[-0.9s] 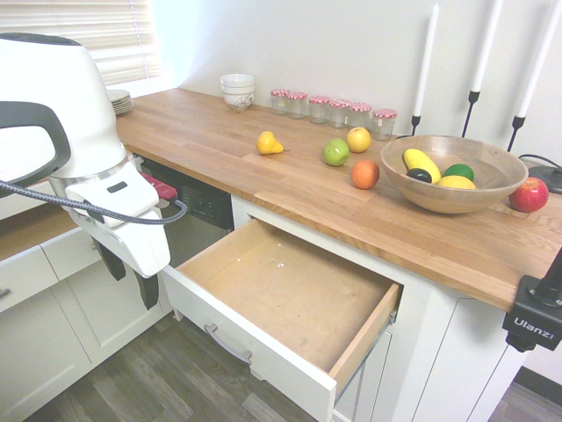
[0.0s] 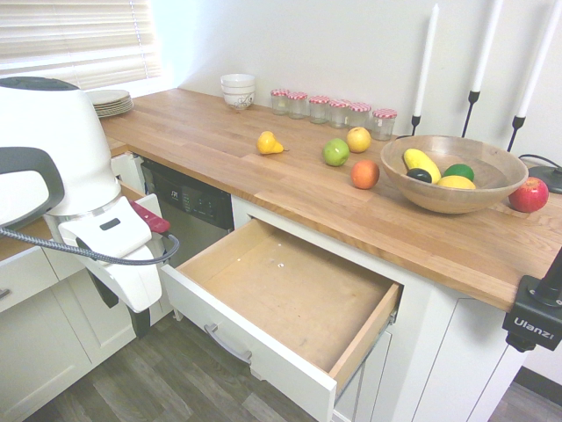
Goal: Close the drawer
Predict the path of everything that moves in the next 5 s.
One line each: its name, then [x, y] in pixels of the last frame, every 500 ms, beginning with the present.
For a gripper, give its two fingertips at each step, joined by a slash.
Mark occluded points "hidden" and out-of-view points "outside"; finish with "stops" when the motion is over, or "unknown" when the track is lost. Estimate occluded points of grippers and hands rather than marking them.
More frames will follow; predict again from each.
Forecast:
white wooden drawer: [278, 308] [278, 308] [278, 308] [278, 308] [278, 308] [278, 308] [278, 308] [285, 301] [299, 288] [312, 275] [325, 263]
gripper: [146, 339]/[117, 313] [157, 381]/[130, 351] [188, 416]/[161, 385] [208, 408]/[181, 380] [211, 401]/[184, 375] [216, 386]/[197, 371] [217, 375]/[208, 368] [228, 355]/[228, 355] [249, 335]/[249, 335] [269, 314]/[269, 314] [281, 298]/[281, 298]

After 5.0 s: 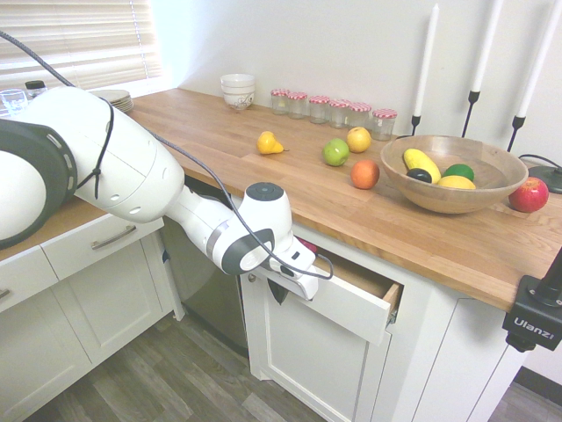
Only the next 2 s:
white wooden drawer: [325, 263] [333, 256] [337, 252] stops
gripper: [281, 298]/[281, 298] [293, 286]/[293, 286] [301, 285]/[301, 285] [290, 301]/[290, 301] [267, 318]/[267, 318]

